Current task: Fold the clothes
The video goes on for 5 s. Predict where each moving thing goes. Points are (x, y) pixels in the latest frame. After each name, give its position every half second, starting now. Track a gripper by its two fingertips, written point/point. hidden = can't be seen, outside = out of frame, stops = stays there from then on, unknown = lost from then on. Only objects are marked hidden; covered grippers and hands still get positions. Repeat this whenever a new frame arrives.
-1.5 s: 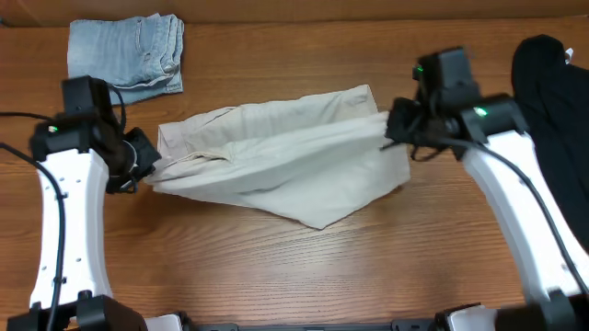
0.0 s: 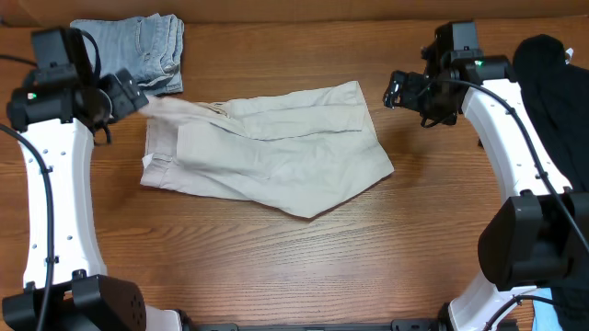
beige shorts: (273, 149) (273, 149) (272, 148) (271, 148) (271, 149) (271, 154) (271, 154) (271, 154) (265, 151) (264, 148) (285, 148)
robot's left gripper: (88, 121)/(133, 94) (134, 155)/(175, 138) (140, 172)/(176, 162) (141, 167)/(159, 162) (156, 176)/(156, 176) (148, 200)/(152, 199) (134, 182)/(162, 172) (155, 174)/(167, 170) (162, 177)/(163, 177) (188, 109)/(189, 109) (245, 102)/(246, 102)
robot's right gripper: (384, 99)/(424, 110) (369, 109)/(408, 117) (365, 113)/(404, 120) (365, 112)/(403, 120) (365, 111)/(403, 118) (364, 110)/(403, 117) (364, 113)/(404, 120) (364, 112)/(404, 118) (368, 106)/(393, 110) (345, 122)/(345, 122) (339, 137)/(339, 137)

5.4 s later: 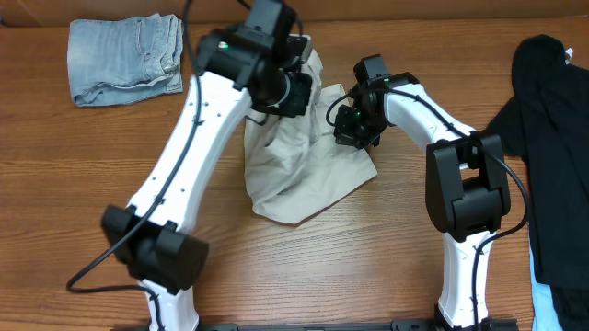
beige shorts: (303, 145) (309, 153) (312, 152) (311, 151) (255, 142) (246, 137) (246, 136) (243, 136) (230, 123) (220, 66) (107, 59)
robot's left gripper: (301, 104)/(301, 104) (332, 119)/(337, 120) (314, 127)/(355, 139) (303, 168)/(334, 194) (233, 161)/(266, 184) (287, 116)/(323, 142) (285, 150)/(318, 173) (285, 150)/(303, 162) (275, 144)/(276, 144) (212, 43)/(214, 43) outside
robot's right gripper: (339, 141)/(339, 141) (402, 88)/(402, 88) (441, 88)/(446, 92) (446, 92)/(452, 96) (446, 91)/(454, 97) (446, 91)/(456, 99) (446, 94)/(458, 102) (448, 94)/(461, 103) (448, 90)/(464, 101) (447, 90)/(464, 101) (446, 96)/(463, 107)

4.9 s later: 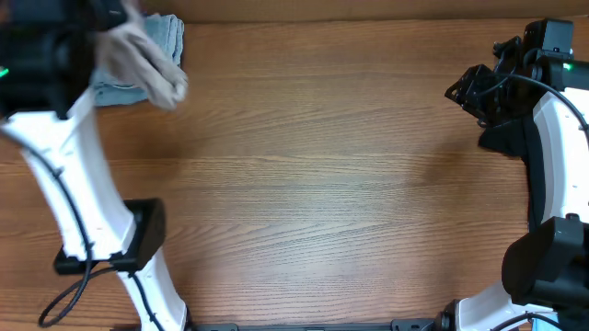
beige shorts: (115, 55) (77, 74) (97, 67) (111, 63) stops
robot's left gripper: outside (48, 26)/(49, 24) (89, 24)/(90, 22) (98, 1)/outside (93, 27)/(138, 2) (123, 57)/(164, 30) (96, 22)/outside stops
robot's right gripper: (446, 95)/(463, 106) (446, 98)/(463, 109) (446, 98)/(463, 110) (446, 99)/(463, 110) (446, 99)/(462, 110) (447, 102)/(468, 113) (477, 109)/(527, 124) (484, 128)/(542, 146) (481, 93)/(539, 105) (413, 170)/(459, 162) (407, 191)/(450, 185)

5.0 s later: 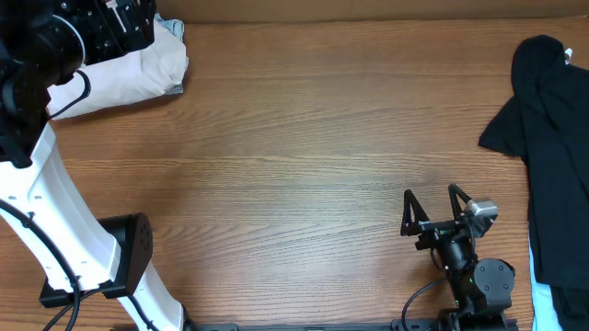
robot's left gripper: (92, 20)/(151, 1) (92, 20)/(151, 1) (92, 20)/(151, 1) (110, 40)/(165, 25) (161, 133)/(210, 136) (167, 186)/(215, 190) (173, 192)/(221, 199) stops

